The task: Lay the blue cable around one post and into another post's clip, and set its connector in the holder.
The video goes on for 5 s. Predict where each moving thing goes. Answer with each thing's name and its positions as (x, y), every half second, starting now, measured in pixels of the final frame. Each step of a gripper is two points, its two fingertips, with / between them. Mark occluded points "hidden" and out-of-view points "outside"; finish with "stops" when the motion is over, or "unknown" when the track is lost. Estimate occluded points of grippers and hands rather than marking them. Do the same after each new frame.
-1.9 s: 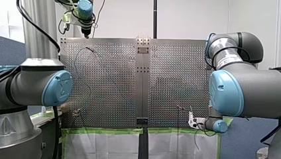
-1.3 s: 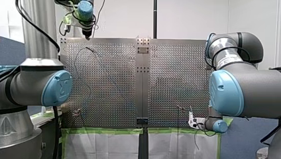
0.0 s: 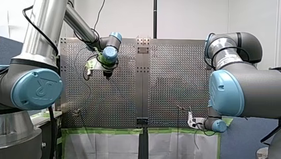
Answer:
blue cable with connector: (113, 91) (113, 91) (113, 91) (113, 91) (113, 91) (113, 91) (114, 90) (117, 88) (118, 87) (119, 86) (120, 86)
left gripper: (107, 79)/(110, 79) (116, 88)/(119, 88) (126, 97)/(130, 97) (139, 107)/(142, 106) (158, 109)/(159, 105) (167, 115)/(168, 112) (164, 121)/(165, 118) (162, 125)/(163, 123) (163, 124)/(165, 122) (167, 118)/(169, 116) (169, 114)/(171, 112)

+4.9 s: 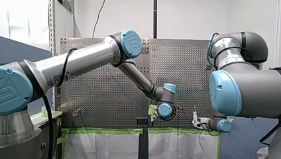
left gripper: (169, 113)/(171, 111) (169, 118)/(171, 116) (170, 119)/(171, 116) (172, 120)/(173, 117) (174, 124)/(175, 121) (176, 127)/(178, 125) (169, 124)/(171, 121) (163, 118)/(165, 116) (163, 116)/(164, 114) (163, 115)/(165, 112) (164, 113)/(166, 111)
right gripper: (195, 119)/(195, 121) (196, 119)/(196, 121) (197, 119)/(197, 120) (197, 118)/(197, 120) (197, 118)/(197, 120) (197, 118)/(197, 120) (196, 118)/(196, 119) (197, 117)/(197, 119) (198, 115)/(198, 117) (198, 113)/(198, 115) (198, 112)/(198, 114)

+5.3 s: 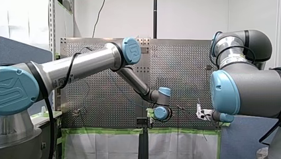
left gripper: (165, 113)/(167, 111) (169, 112)/(171, 109) (168, 111)/(169, 108) (164, 111)/(166, 109) (164, 111)/(166, 109) (167, 111)/(168, 107) (169, 112)/(170, 106) (171, 112)/(172, 105) (168, 115)/(170, 107) (165, 117)/(168, 110) (162, 117)/(165, 110)

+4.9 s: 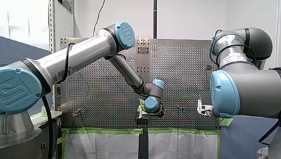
left gripper: (162, 117)/(165, 110) (162, 116)/(166, 110) (165, 115)/(167, 108) (164, 115)/(167, 108) (163, 114)/(166, 108) (161, 114)/(164, 108) (159, 113)/(162, 108) (155, 109)/(160, 104) (151, 101)/(156, 98) (146, 94)/(152, 93) (140, 89)/(147, 88)

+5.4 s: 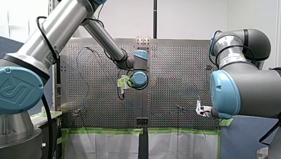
left gripper: (136, 84)/(142, 84) (128, 79)/(135, 80) (118, 75)/(124, 76) (108, 70)/(114, 72) (98, 64)/(104, 67) (94, 55)/(100, 58) (92, 51)/(97, 55) (89, 54)/(95, 57) (86, 56)/(91, 59) (85, 58)/(91, 61) (86, 60)/(91, 63)

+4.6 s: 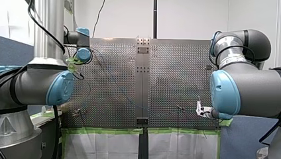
blue cable with connector: (117, 88) (117, 88) (119, 87) (120, 86) (121, 85) (123, 84) (125, 82) (129, 81) (132, 81) (134, 79) (134, 79)
right gripper: (198, 108)/(198, 110) (198, 108)/(198, 110) (198, 108)/(198, 110) (199, 108)/(199, 110) (202, 106)/(202, 108) (204, 100)/(204, 101) (204, 93)/(204, 95) (202, 88)/(203, 89) (203, 78)/(204, 80) (205, 66)/(206, 67) (206, 66)/(208, 67)

